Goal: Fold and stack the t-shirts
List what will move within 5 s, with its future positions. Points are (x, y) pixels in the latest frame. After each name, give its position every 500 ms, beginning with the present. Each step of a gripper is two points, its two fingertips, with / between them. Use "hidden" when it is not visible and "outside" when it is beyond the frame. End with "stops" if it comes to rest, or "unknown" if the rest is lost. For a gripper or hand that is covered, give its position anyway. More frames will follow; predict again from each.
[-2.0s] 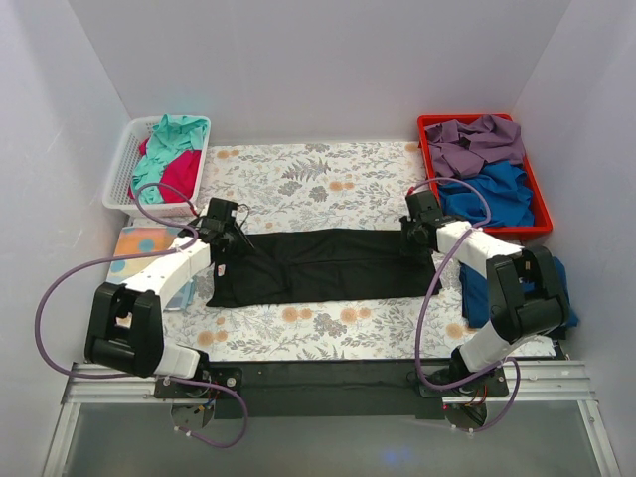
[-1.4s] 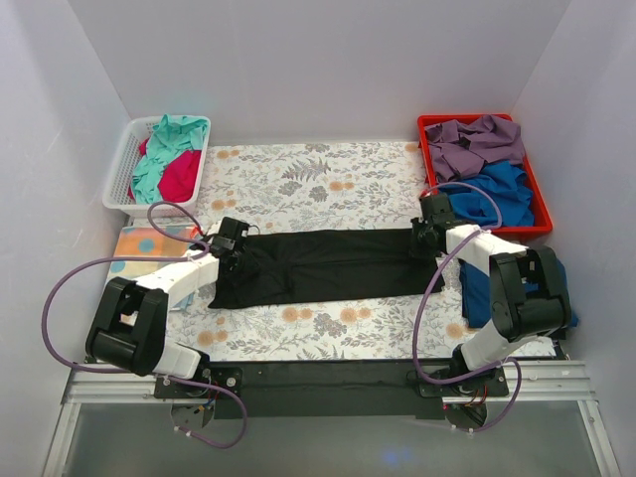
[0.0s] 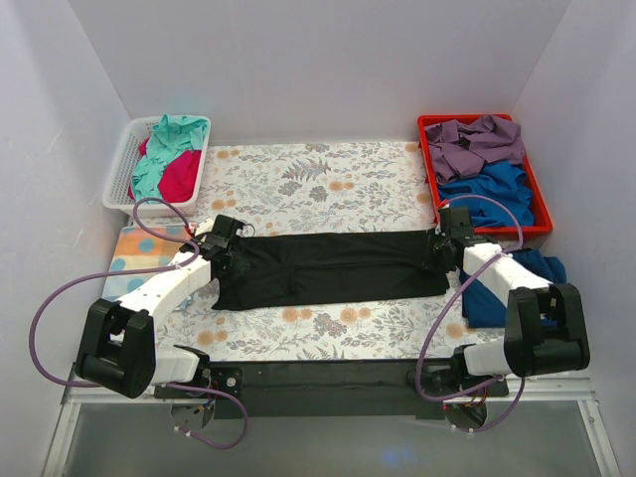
black t-shirt: (329, 268) (332, 269) (334, 266) (338, 243) (329, 212) (323, 210) (320, 209) (308, 234) (299, 254) stops
robot's left gripper: (238, 279)/(245, 275) (238, 277)/(245, 272) (244, 278)/(251, 274) (259, 224)/(266, 220) (262, 169)/(269, 163) (258, 164)/(270, 157) (253, 165)/(268, 158) (271, 208)/(290, 201) (261, 215)/(281, 208) (245, 246)/(272, 235) (265, 295)/(283, 288)
robot's right gripper: (423, 266)/(428, 267) (426, 272)/(430, 273) (430, 265)/(438, 266) (427, 256)/(435, 258) (412, 260)/(419, 261) (378, 269)/(383, 269) (367, 262)/(372, 261) (317, 296)/(321, 294) (284, 330)/(289, 327) (321, 308)/(354, 293) (353, 308)/(373, 301)

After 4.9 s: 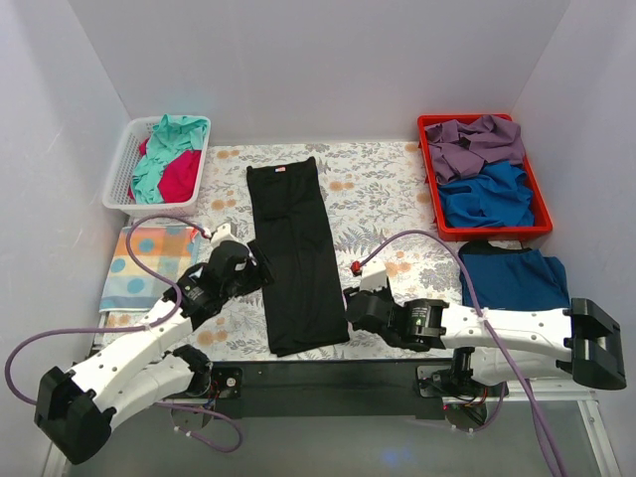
black t-shirt: (297, 256) (297, 256) (297, 256) (297, 256) (295, 261) (295, 262) (295, 259) (292, 240) (291, 229) (291, 224) (291, 222)
robot's left gripper: (260, 280)/(278, 273) (257, 346)/(277, 343) (257, 349)/(275, 346) (273, 348)/(283, 346) (272, 354)/(272, 354) (269, 354)/(269, 354) (271, 335)/(271, 335) (267, 301)/(267, 301) (265, 250)/(265, 250) (263, 230)/(263, 230) (254, 222)/(269, 212)
robot's right gripper: (351, 308)/(372, 301) (348, 317)/(366, 311) (342, 330)/(359, 324) (341, 333)/(353, 329) (346, 335)/(346, 335) (346, 339)/(346, 339) (340, 323)/(340, 323) (335, 277)/(335, 277) (328, 242)/(328, 242) (320, 215)/(320, 215) (326, 215)/(334, 211)

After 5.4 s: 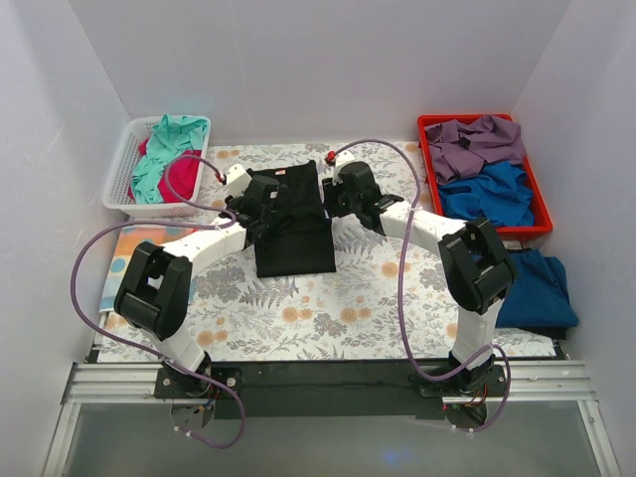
robot's left gripper: (255, 212)/(269, 204) (270, 240)/(274, 238) (272, 246)/(274, 245) (273, 221)/(275, 220) (257, 186)/(260, 185) (246, 210)/(251, 207) (249, 274)/(256, 270) (255, 272)/(263, 268) (255, 271)/(263, 266) (257, 272)/(266, 267) (259, 278)/(262, 277)
robot's right gripper: (323, 205)/(333, 201) (317, 231)/(324, 228) (316, 236)/(322, 234) (311, 217)/(318, 214) (320, 176)/(326, 173) (337, 208)/(347, 204) (334, 259)/(345, 253) (330, 257)/(341, 252) (329, 263)/(340, 258) stops

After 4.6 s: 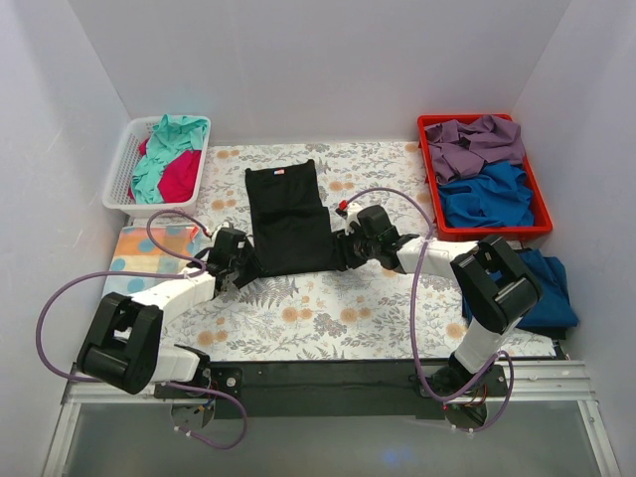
black t-shirt: (290, 221) (289, 221) (290, 226) (291, 236) (286, 243) (282, 232) (284, 225) stops
robot's left gripper: (258, 277)/(267, 271) (260, 278)/(260, 278) (258, 280)/(258, 280) (252, 274)/(252, 274) (244, 274)/(244, 274) (236, 246)/(236, 246) (248, 207)/(248, 207) (242, 215)/(242, 214) (234, 202)/(241, 195) (261, 224)/(267, 219) (263, 237)/(269, 232)
robot's right gripper: (328, 264)/(338, 259) (323, 266)/(334, 261) (327, 269)/(327, 269) (331, 285)/(331, 285) (330, 278)/(330, 278) (308, 231)/(308, 231) (310, 206)/(310, 206) (304, 192)/(305, 191) (311, 179)/(322, 175) (311, 212)/(314, 210) (316, 227)/(317, 227)

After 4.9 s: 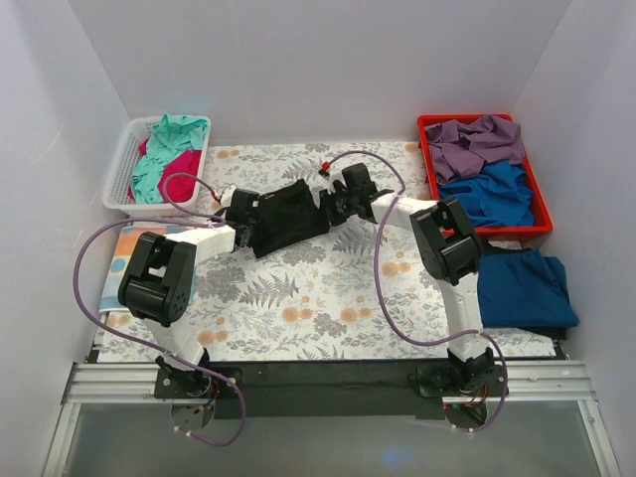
black t-shirt: (284, 218) (294, 234) (303, 260) (306, 266) stops
robot's left gripper: (263, 237)/(269, 232) (269, 243)/(274, 240) (269, 280)/(275, 278) (278, 279)/(284, 276) (285, 296)/(291, 293) (278, 297)/(285, 294) (265, 293)/(274, 288) (262, 294)/(274, 288) (251, 295)/(267, 286) (246, 296)/(261, 285) (245, 293)/(261, 283)
robot's right gripper: (315, 224)/(316, 224) (325, 258)/(326, 258) (343, 281)/(344, 281) (332, 283)/(332, 283) (326, 289)/(326, 289) (331, 290)/(332, 289) (338, 277)/(341, 276) (349, 266)/(366, 260) (341, 269)/(355, 263) (332, 272)/(341, 267) (334, 277)/(334, 277)

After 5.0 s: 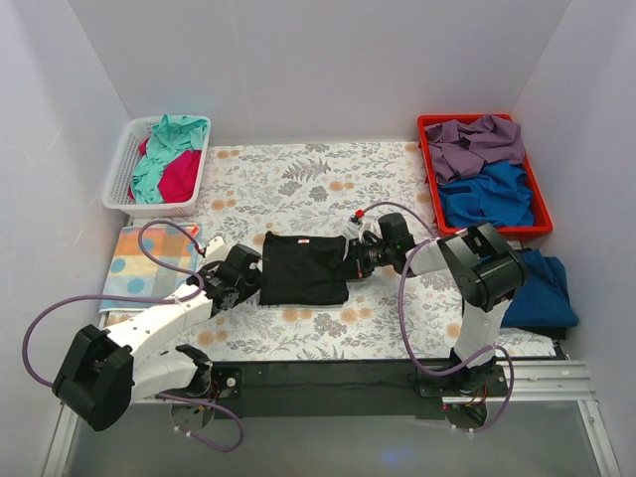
black t-shirt: (305, 270) (332, 278) (385, 270) (444, 260) (477, 273) (491, 278) (502, 280) (514, 281) stops
robot's left gripper: (245, 293)/(260, 283) (244, 293)/(260, 283) (253, 282)/(269, 273) (259, 273)/(276, 265) (267, 271)/(283, 264) (272, 268)/(288, 262) (277, 269)/(293, 263) (280, 265)/(296, 260) (280, 263)/(296, 258) (280, 262)/(297, 257) (269, 259)/(291, 254)
robot's right gripper: (334, 278)/(334, 278) (365, 284)/(365, 284) (414, 262)/(414, 262) (473, 259)/(473, 259) (509, 264)/(509, 264) (536, 273)/(536, 273) (550, 278)/(550, 278) (554, 273)/(570, 276) (553, 250)/(573, 258) (477, 222)/(503, 228) (406, 247)/(440, 244)

